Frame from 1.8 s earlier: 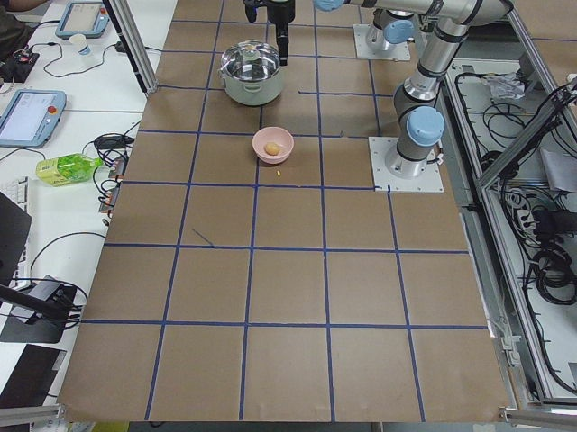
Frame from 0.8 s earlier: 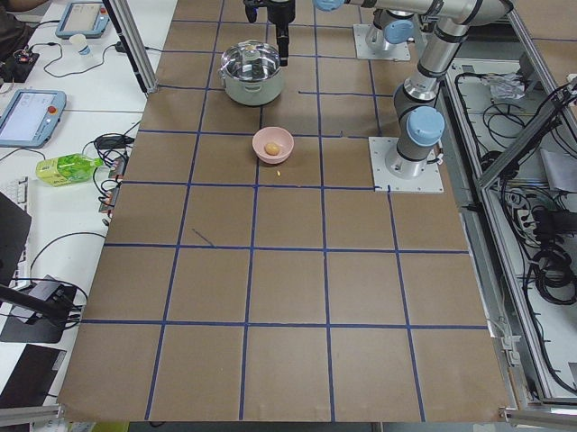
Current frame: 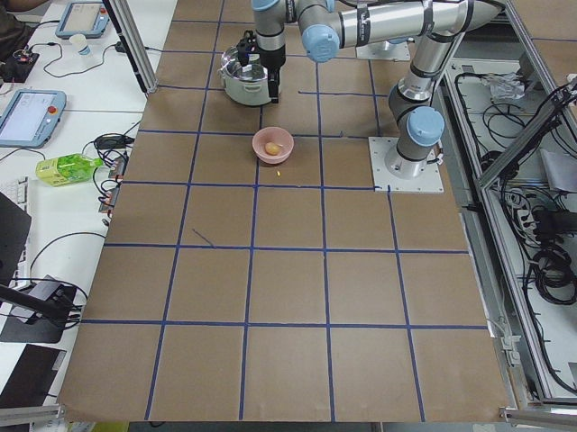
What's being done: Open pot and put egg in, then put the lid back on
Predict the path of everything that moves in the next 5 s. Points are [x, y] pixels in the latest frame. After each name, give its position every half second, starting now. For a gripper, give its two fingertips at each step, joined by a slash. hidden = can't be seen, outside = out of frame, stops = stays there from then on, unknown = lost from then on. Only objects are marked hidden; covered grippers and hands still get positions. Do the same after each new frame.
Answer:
glass pot lid: [250, 59] [250, 59] [250, 59] [250, 59] [250, 59] [250, 59] [250, 59] [251, 59] [252, 57] [254, 44] [260, 19]
robot's left gripper: [276, 101]/[277, 82] [271, 126]/[273, 107] [273, 141]/[275, 122] [271, 149]/[275, 131] [267, 150]/[272, 133] [268, 150]/[272, 133] [270, 153]/[275, 136] [271, 154]/[278, 138] [271, 157]/[280, 141] stops
robot's right gripper: outside [261, 14]/[263, 2] [254, 45]/[256, 32] [249, 56]/[251, 42] [247, 58]/[249, 45] [248, 59]/[249, 49] [249, 58]/[249, 53] [250, 57]/[250, 56] [250, 55]/[250, 54] [250, 43]/[250, 43] [255, 2]/[255, 2]

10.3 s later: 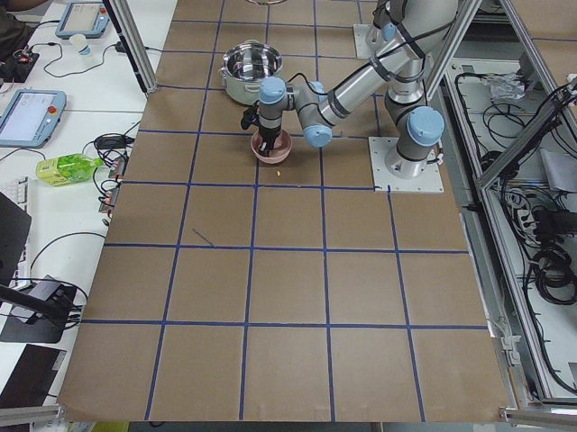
robot's left gripper: [266, 158]/[271, 149] [264, 158]/[269, 149] [264, 158]/[269, 148] [264, 157]/[269, 146] [263, 157]/[269, 146] [262, 157]/[268, 146] [260, 157]/[265, 147] [260, 157]/[264, 148] [260, 157]/[263, 148] [258, 155]/[262, 147] [259, 149]/[263, 141]

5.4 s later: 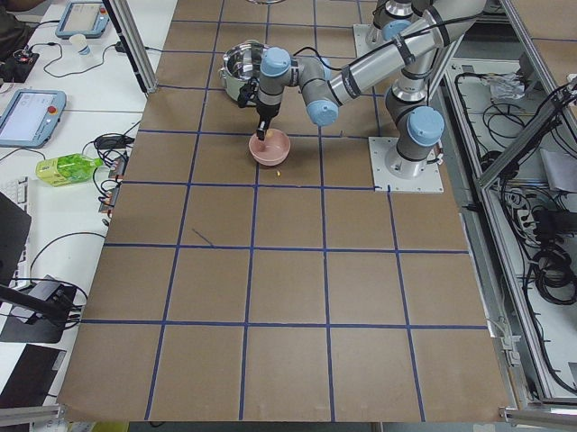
brown egg: [267, 134] [261, 107] [256, 80] [252, 67] [249, 68] [249, 72] [249, 76] hidden hidden hidden hidden
robot's left gripper: [262, 138]/[265, 129] [256, 102]/[258, 92] [255, 78]/[257, 69] [244, 74]/[246, 66] [244, 75]/[246, 67] [245, 78]/[247, 70] [244, 78]/[246, 69] [241, 73]/[244, 59] [257, 74]/[259, 58] [277, 63]/[278, 46] [278, 67]/[279, 49]
robot's right gripper: outside outside outside outside outside outside outside outside outside outside [248, 16]/[248, 15]

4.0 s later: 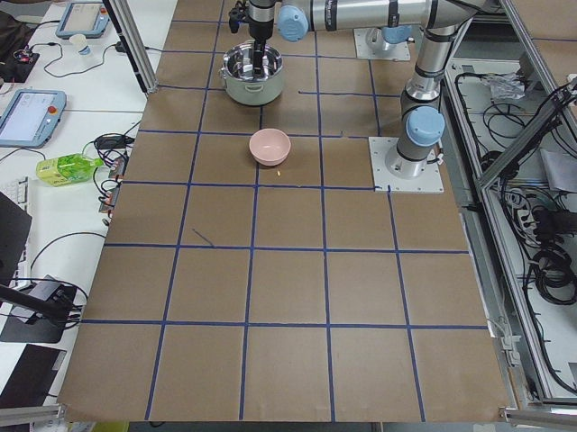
glass pot lid: hidden hidden hidden [250, 33] [253, 40] [257, 47] [257, 45] [254, 49] [252, 53] [251, 56] [250, 59]
robot's left gripper: [257, 74]/[259, 58] [277, 63]/[278, 46] [278, 67]/[279, 49] [283, 69]/[283, 52] [274, 66]/[275, 48] stops
robot's right gripper: outside outside [248, 16]/[248, 15] [248, 29]/[248, 28] [250, 39]/[251, 39] [256, 43]/[256, 42] [256, 40]/[257, 39] [253, 44]/[253, 43] [251, 50]/[251, 49] stops

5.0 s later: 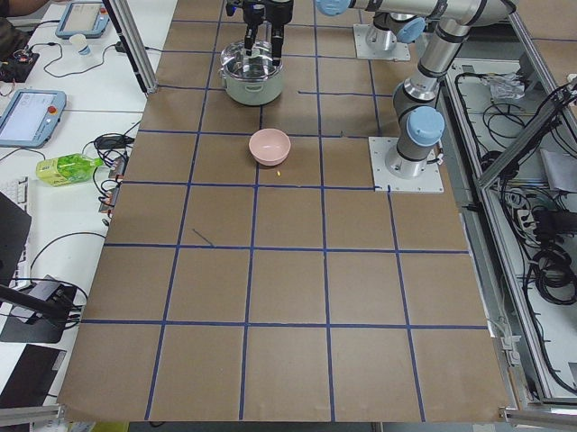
robot's right gripper: [249, 54]/[249, 54] [249, 55]/[250, 55] [250, 56]/[250, 55] [251, 57]/[251, 56] [251, 57]/[251, 56] [251, 56]/[251, 55] [250, 57]/[251, 52] [249, 35]/[252, 22] outside outside outside

